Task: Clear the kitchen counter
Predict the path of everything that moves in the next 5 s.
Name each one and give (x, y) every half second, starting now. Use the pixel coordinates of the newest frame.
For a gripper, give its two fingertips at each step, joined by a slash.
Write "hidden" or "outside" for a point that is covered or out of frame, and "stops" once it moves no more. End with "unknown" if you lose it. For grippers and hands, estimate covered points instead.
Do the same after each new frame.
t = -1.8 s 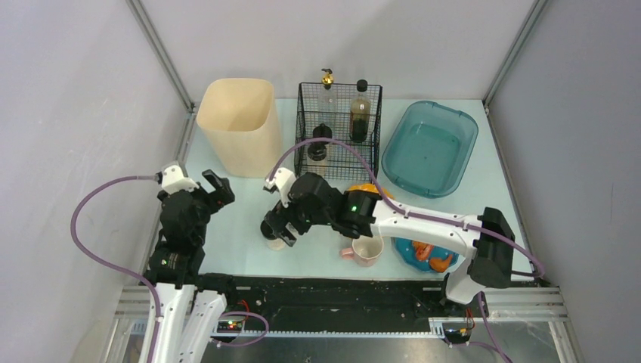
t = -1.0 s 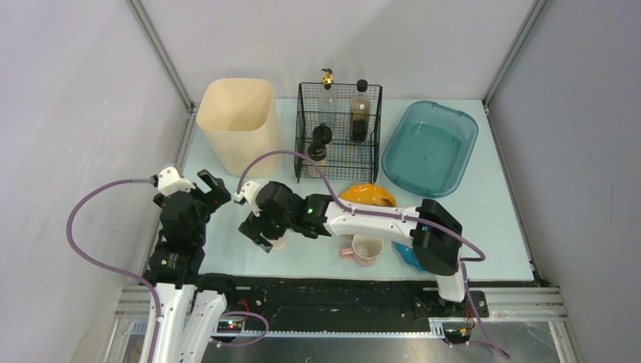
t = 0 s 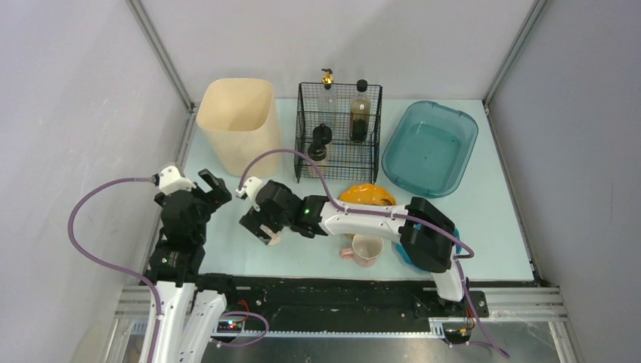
white shaker jar with black lid: (269, 230) (267, 231) (267, 231) (267, 231) (267, 231) (267, 219) (265, 199) hidden (345, 118) (352, 126) (351, 136)
robot's left gripper: (193, 194)/(221, 179) (194, 194)/(222, 180) (194, 194)/(222, 180) (186, 198)/(213, 180) stops
robot's right gripper: (257, 230)/(274, 206) (256, 232)/(273, 207) (253, 235)/(270, 211) (253, 238)/(269, 216) (258, 237)/(270, 221) (257, 229)/(270, 211) (271, 178)/(287, 159) (329, 117)/(350, 107) (339, 114)/(359, 108) (346, 119)/(365, 116) (346, 130)/(364, 127)

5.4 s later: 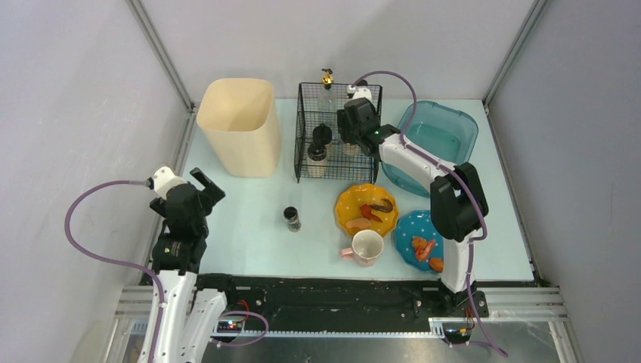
robot's left gripper: (185, 202)/(210, 182) (185, 202)/(210, 182) (185, 202)/(211, 182) (190, 201)/(215, 183) (205, 200)/(231, 185) stops
robot's right gripper: (344, 133)/(362, 131) (343, 133)/(363, 132) (343, 129)/(366, 128) (325, 128)/(353, 119) (292, 185)/(316, 168) (279, 220)/(299, 202) (282, 227)/(302, 209) (281, 223)/(298, 208) (283, 219)/(292, 210) (285, 199)/(295, 190) (325, 149)/(337, 143)

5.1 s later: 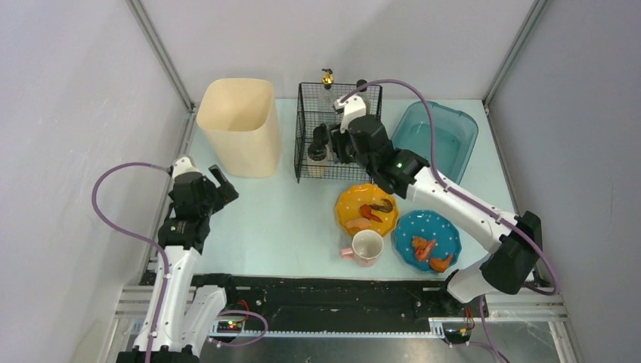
pink mug: (366, 249) (366, 249) (366, 249) (366, 249) (366, 249) (366, 249) (366, 249) (366, 249) (366, 249) (364, 247) (374, 222)
robot's left gripper: (205, 201)/(230, 186) (205, 201)/(230, 186) (205, 202)/(230, 186) (205, 202)/(231, 186) (207, 202)/(232, 186) (220, 201)/(245, 189) (224, 202)/(248, 190) stops
robot's right gripper: (331, 143)/(344, 138) (338, 138)/(350, 135) (336, 150)/(348, 147) (334, 157)/(350, 154) (336, 152)/(358, 147) (348, 174)/(372, 164) (377, 229)/(401, 221) (379, 236)/(403, 231) (372, 237)/(389, 234) (375, 240)/(379, 239) (382, 232)/(383, 231)

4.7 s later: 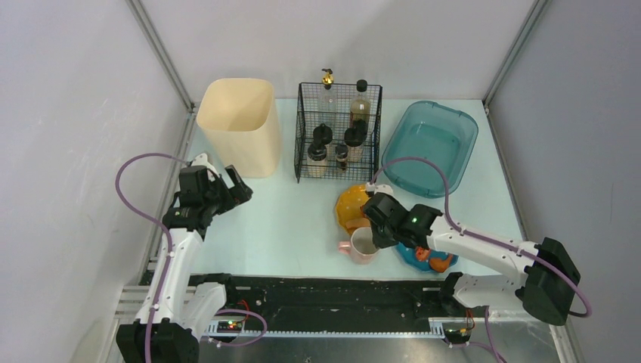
pink mug: (363, 246) (382, 205) (407, 165) (420, 148) (418, 152) (407, 164) (405, 166) (405, 170) (407, 175) (409, 180) (411, 183)
robot's right gripper: (377, 240)/(377, 239) (388, 205)/(390, 205) (429, 161)/(430, 161) (438, 146)/(440, 147) (436, 153)/(438, 153) (418, 163)/(419, 162) (418, 164)/(419, 164) (418, 169)/(420, 169) (420, 182)/(421, 182) (414, 189)/(422, 190) (413, 187)/(428, 188)

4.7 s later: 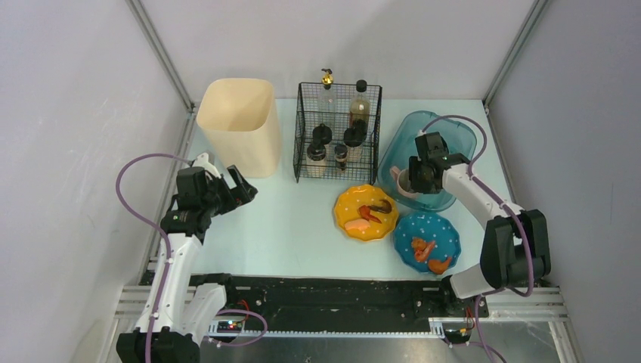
orange scalloped plate: (366, 213) (366, 213) (366, 213) (366, 213) (366, 213) (366, 213) (366, 213) (367, 213) (362, 214) (348, 223) (348, 218)
pink salmon piece: (357, 225) (357, 225) (357, 225) (357, 225) (357, 225) (357, 225) (357, 225) (357, 225) (353, 227) (339, 236) (337, 230)
red chicken wing piece: (369, 215) (369, 215) (369, 215) (369, 215) (369, 215) (369, 215) (369, 215) (369, 215) (365, 216) (351, 225) (351, 220)
dark brown shrimp: (381, 208) (381, 208) (381, 208) (381, 208) (381, 208) (381, 208) (381, 208) (381, 208) (377, 209) (363, 218) (365, 214)
robot's left gripper: (231, 201)/(255, 190) (232, 200)/(255, 190) (264, 192)/(289, 190) (299, 205)/(326, 207) (319, 218)/(345, 216) (325, 226)/(347, 221) (327, 224)/(342, 219) (338, 220)/(347, 216) (340, 219)/(340, 219) (322, 230)/(322, 230) (315, 226)/(315, 226)
robot's right gripper: (412, 191)/(423, 191) (416, 182)/(432, 183) (409, 174)/(428, 173) (408, 178)/(436, 181) (407, 191)/(435, 192) (407, 201)/(436, 200) (409, 206)/(438, 205) stops

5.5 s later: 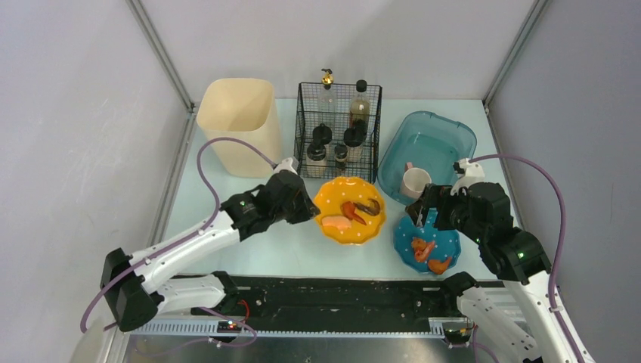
orange scalloped plate: (349, 211) (321, 154) (285, 109) (241, 82) (206, 80) (203, 86) (207, 87) (208, 84) (208, 77) (208, 70) (224, 83)
pink salmon piece: (337, 222) (311, 169) (278, 125) (239, 98) (205, 96) (204, 102) (210, 106) hidden hidden hidden hidden
red chicken wing piece: (352, 213) (325, 156) (290, 110) (247, 82) (212, 81) (216, 91) (228, 99) hidden hidden hidden hidden
dark brown shrimp: (369, 208) (340, 148) (303, 100) (258, 70) (220, 69) (213, 77) (213, 82) hidden hidden hidden hidden
robot's left gripper: (318, 210)/(318, 210) (292, 162)/(292, 162) (257, 122)/(257, 122) (216, 96)/(216, 96) (178, 95)/(178, 95) (164, 107)/(164, 107) (165, 100)/(165, 100) (174, 80)/(174, 80) (187, 75)/(187, 75) (199, 64)/(199, 64) (218, 70)/(218, 70)

